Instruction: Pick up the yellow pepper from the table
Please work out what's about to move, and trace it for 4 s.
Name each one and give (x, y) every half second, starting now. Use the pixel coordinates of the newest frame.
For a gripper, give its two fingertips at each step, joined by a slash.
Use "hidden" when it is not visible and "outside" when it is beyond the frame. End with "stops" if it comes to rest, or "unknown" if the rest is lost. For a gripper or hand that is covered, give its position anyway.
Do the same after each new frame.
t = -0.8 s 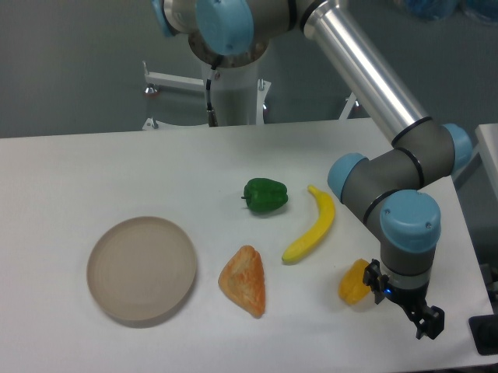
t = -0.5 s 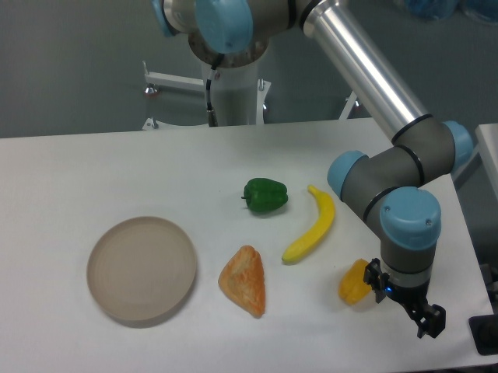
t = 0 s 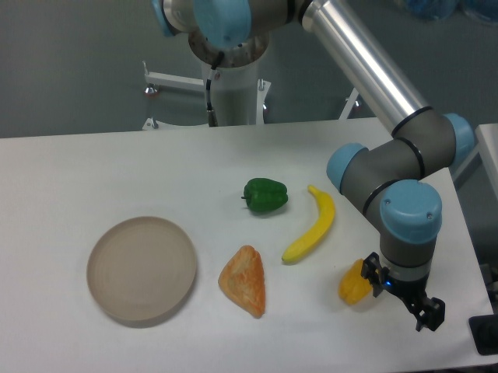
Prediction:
yellow pepper: (359, 282) (359, 282) (359, 282) (359, 282) (359, 282) (357, 282) (355, 282) (357, 280) (348, 278)
gripper: (422, 328)/(382, 296) (410, 296)/(371, 264) (402, 286)/(364, 257) (383, 289)/(347, 262) (381, 286)/(345, 259) (375, 286)/(340, 260) (372, 285)/(345, 265) (373, 281)/(353, 267) (363, 279)/(342, 264)

